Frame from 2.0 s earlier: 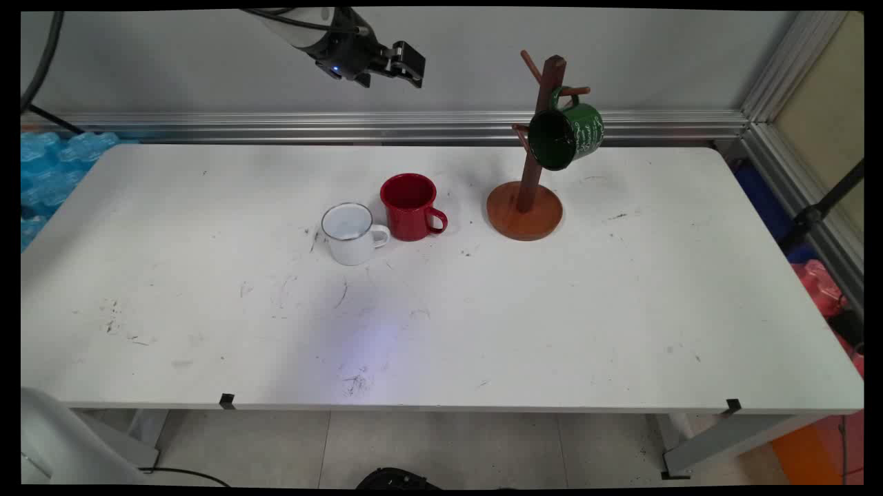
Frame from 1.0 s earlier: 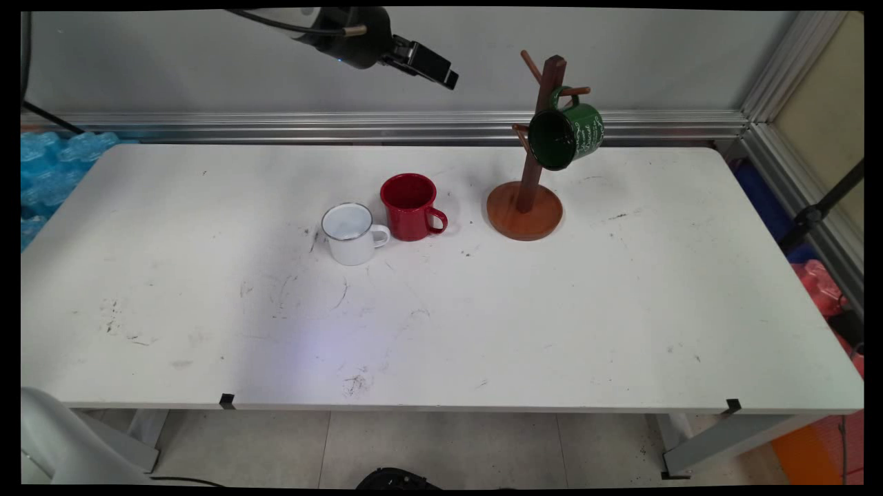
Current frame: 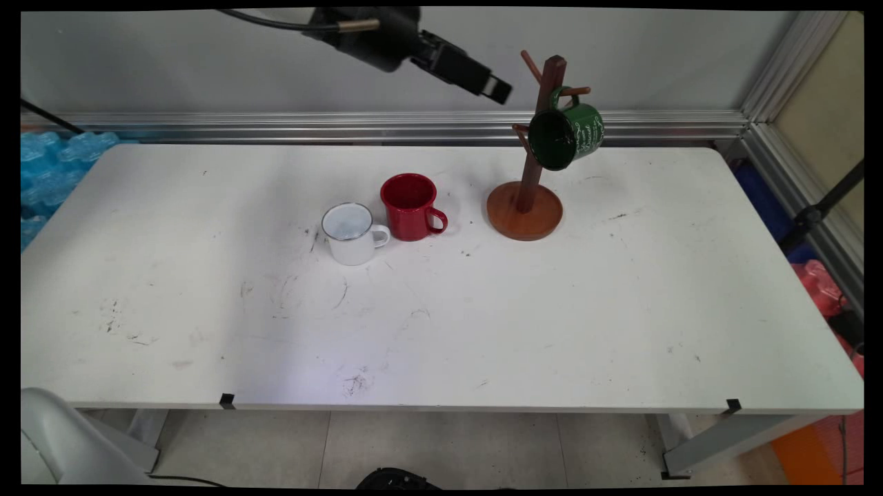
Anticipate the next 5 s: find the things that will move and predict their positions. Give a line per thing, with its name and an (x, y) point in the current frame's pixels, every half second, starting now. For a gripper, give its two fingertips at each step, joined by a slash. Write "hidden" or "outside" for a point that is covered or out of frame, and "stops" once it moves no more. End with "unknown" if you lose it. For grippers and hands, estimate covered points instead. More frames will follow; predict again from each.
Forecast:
green mug: (566, 134) (566, 134) (566, 134) (566, 134) (566, 134) (569, 138) (578, 137) (576, 134) (576, 131) (583, 124) (590, 124)
black robot gripper: (506, 94)/(497, 91) (537, 110)/(522, 102) (567, 127)/(547, 114) (596, 141)/(571, 123) (620, 145)/(588, 127) (606, 154)/(585, 131) (595, 152)/(584, 135) (584, 142)/(579, 134) (588, 134)/(583, 128) (597, 127)/(592, 123) (604, 127)/(599, 123)

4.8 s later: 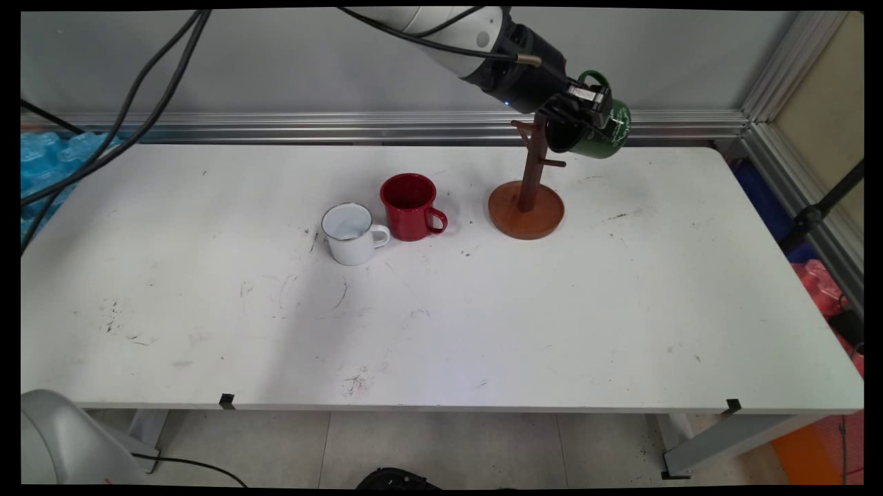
green mug: (590, 121) (588, 130) (549, 163) (502, 185) (455, 208) (429, 230) (413, 251) (405, 262) (398, 273) (391, 283) (387, 287)
black robot gripper: (604, 124)/(599, 120) (602, 133)/(596, 129) (563, 165)/(559, 160) (517, 193)/(513, 186) (471, 221)/(468, 213) (447, 246)/(444, 238) (429, 270)/(426, 261) (420, 283)/(418, 274) (413, 294)/(411, 286) (405, 305)/(404, 297) (402, 310)/(399, 299)

